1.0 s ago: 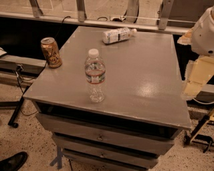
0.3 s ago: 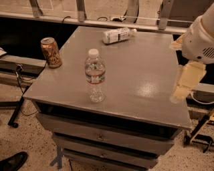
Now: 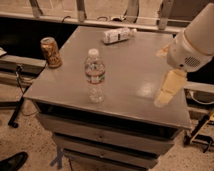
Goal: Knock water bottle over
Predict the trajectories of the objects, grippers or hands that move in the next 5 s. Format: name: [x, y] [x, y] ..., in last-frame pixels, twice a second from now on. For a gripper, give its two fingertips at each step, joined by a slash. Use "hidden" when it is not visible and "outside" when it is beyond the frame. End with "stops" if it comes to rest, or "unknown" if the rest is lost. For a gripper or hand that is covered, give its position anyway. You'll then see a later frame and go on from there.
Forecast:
clear plastic water bottle with red-striped label: [96, 76] [96, 76] [96, 76] [96, 76] [96, 76] [93, 73] [94, 62] [102, 51] [114, 54] [125, 63] [129, 67]
white robot gripper with yellow fingers: [158, 105]/[157, 55] [139, 107]/[142, 61] [122, 108]/[128, 64] [105, 104]/[114, 63] [89, 100]/[98, 64] [83, 90]/[88, 68] [86, 76]/[91, 61] [97, 66]/[101, 50] [111, 68]/[115, 52] [124, 75]/[127, 59] [127, 79]/[131, 62]

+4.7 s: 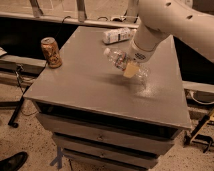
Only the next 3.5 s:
clear plastic water bottle with red-striped label: [128, 64] [130, 69] [131, 69] [133, 67] [135, 64] stops
white robot gripper with yellow fingers: [127, 76]/[130, 59] [128, 81]/[131, 63] [129, 85]/[133, 60] [131, 88]/[135, 54] [132, 91]/[137, 49] [139, 82]/[146, 43] [156, 70]/[163, 32] [170, 61]/[177, 23]

